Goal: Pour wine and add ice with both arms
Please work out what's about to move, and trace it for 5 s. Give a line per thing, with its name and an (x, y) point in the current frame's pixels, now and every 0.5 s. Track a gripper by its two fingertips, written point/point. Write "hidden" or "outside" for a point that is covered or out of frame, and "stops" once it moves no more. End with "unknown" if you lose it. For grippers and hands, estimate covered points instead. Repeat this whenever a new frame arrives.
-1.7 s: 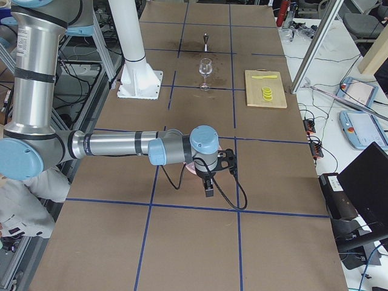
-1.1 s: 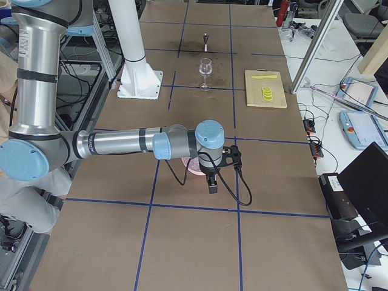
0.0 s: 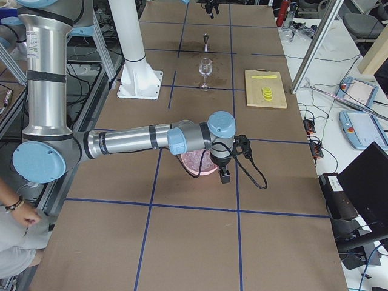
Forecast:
robot's left gripper: (218, 16)/(212, 20) (210, 26)/(205, 30) (205, 32)/(200, 37) (203, 36)/(199, 41) (205, 40)/(201, 46) (206, 40)/(203, 46) (207, 43)/(204, 48) (207, 43)/(205, 48) (207, 45)/(206, 47) (207, 45)/(207, 46) (208, 43)/(207, 44)

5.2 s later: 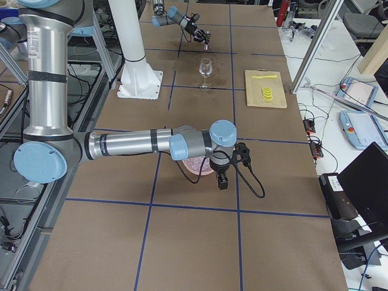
steel jigger: (207, 40) (208, 44) (210, 48) stops
robot's left gripper: (208, 44)/(207, 45) (211, 49)/(210, 51) (212, 52)/(211, 54) stops

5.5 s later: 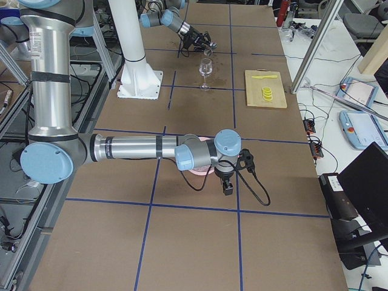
steel jigger: (210, 49) (210, 44) (210, 39) (209, 33) (208, 26) (205, 32) (202, 38) (203, 38) (206, 34) (209, 31) (208, 34)
robot's left gripper: (214, 51)/(212, 53) (213, 46)/(211, 48) (212, 41)/(210, 43) (211, 33)/(209, 35) (211, 28)/(210, 31) (207, 37)/(205, 39) (201, 45)/(199, 47) (203, 42)/(201, 43) (209, 34)/(208, 35) (210, 35)/(209, 36) (209, 39)/(208, 40)

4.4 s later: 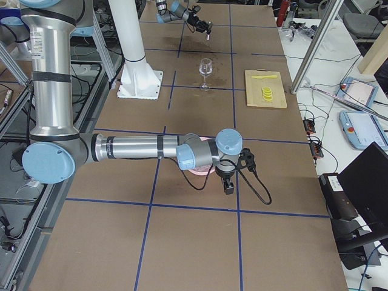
steel jigger: (209, 30) (208, 33) (207, 37) (206, 38) stops
robot's left gripper: (210, 34)/(209, 35) (209, 38)/(208, 39) (208, 41)/(207, 42) (207, 42)/(206, 43) (207, 42)/(205, 44) (206, 41)/(202, 46) (202, 39)/(196, 44) (196, 34)/(189, 39) (199, 24)/(193, 28) (206, 14)/(201, 18) (204, 12)/(200, 15)
robot's right gripper: (220, 171)/(226, 190) (220, 171)/(226, 190) (220, 171)/(226, 190) (220, 171)/(226, 190) (220, 171)/(226, 190) (220, 171)/(226, 190) (220, 170)/(226, 189) (217, 168)/(223, 187) (209, 154)/(215, 172) (198, 144)/(201, 161) (200, 148)/(200, 163)

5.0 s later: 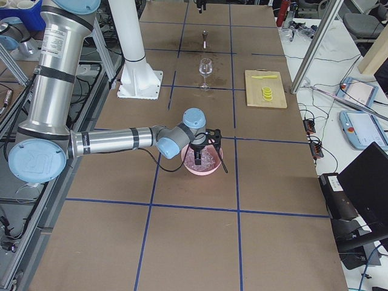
clear ice cube: (202, 161) (202, 161) (202, 161) (202, 159) (202, 136) (203, 98) (204, 70) (204, 60) (204, 59) (204, 61) (204, 64)
robot's right gripper: (200, 147)/(199, 163) (205, 152)/(205, 166) (204, 152)/(204, 164) (203, 154)/(202, 158) (206, 129)/(206, 133) (211, 89)/(210, 93) (205, 62)/(204, 65) (205, 56)/(204, 59) (205, 56)/(204, 59) (206, 55)/(203, 61) (209, 58)/(205, 67)

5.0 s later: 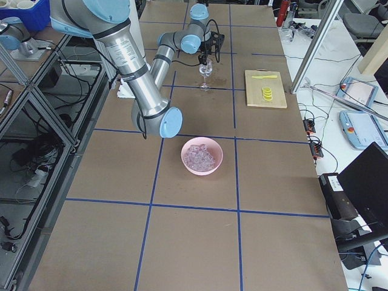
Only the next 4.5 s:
clear ice cube: (204, 64) (205, 67) (205, 71) stops
robot's left gripper: (207, 9)/(203, 12) (209, 8)/(205, 12) (212, 5)/(208, 10) outside/(216, 1) outside outside outside outside/(209, 1) stops
robot's right gripper: (209, 56)/(205, 65) (214, 85)/(210, 98) (220, 126)/(219, 142) (213, 162)/(216, 181) (210, 163)/(212, 183) (210, 160)/(214, 179) (206, 160)/(209, 180) (204, 159)/(207, 178) (201, 165)/(204, 184) (199, 173)/(202, 193)

